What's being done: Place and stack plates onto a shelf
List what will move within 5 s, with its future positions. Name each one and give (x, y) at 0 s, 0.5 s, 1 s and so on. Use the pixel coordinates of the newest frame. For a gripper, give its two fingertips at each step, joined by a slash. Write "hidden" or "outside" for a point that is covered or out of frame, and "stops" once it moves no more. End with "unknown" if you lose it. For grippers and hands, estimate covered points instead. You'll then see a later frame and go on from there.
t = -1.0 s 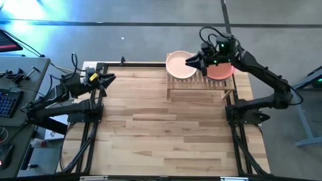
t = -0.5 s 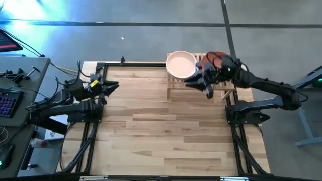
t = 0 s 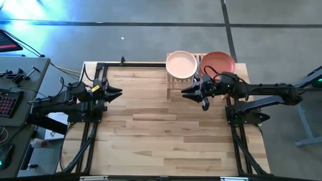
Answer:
robot's left gripper: (123, 91)/(123, 93) (126, 97)/(126, 100) (129, 103)/(128, 106) (131, 108)/(130, 111) stops
robot's right gripper: (183, 95)/(182, 92) (183, 101)/(182, 98) (183, 101)/(182, 98) (183, 101)/(182, 98) (183, 101)/(182, 98) (190, 95)/(190, 91) (207, 95)/(206, 91) (218, 94)/(218, 90) (210, 103)/(209, 100) (204, 107)/(203, 104) (202, 109)/(201, 106)

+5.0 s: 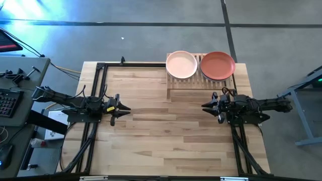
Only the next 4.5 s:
robot's left gripper: (131, 110)/(130, 113) (131, 110)/(130, 113) (130, 109)/(129, 112) (125, 105)/(125, 108) stops

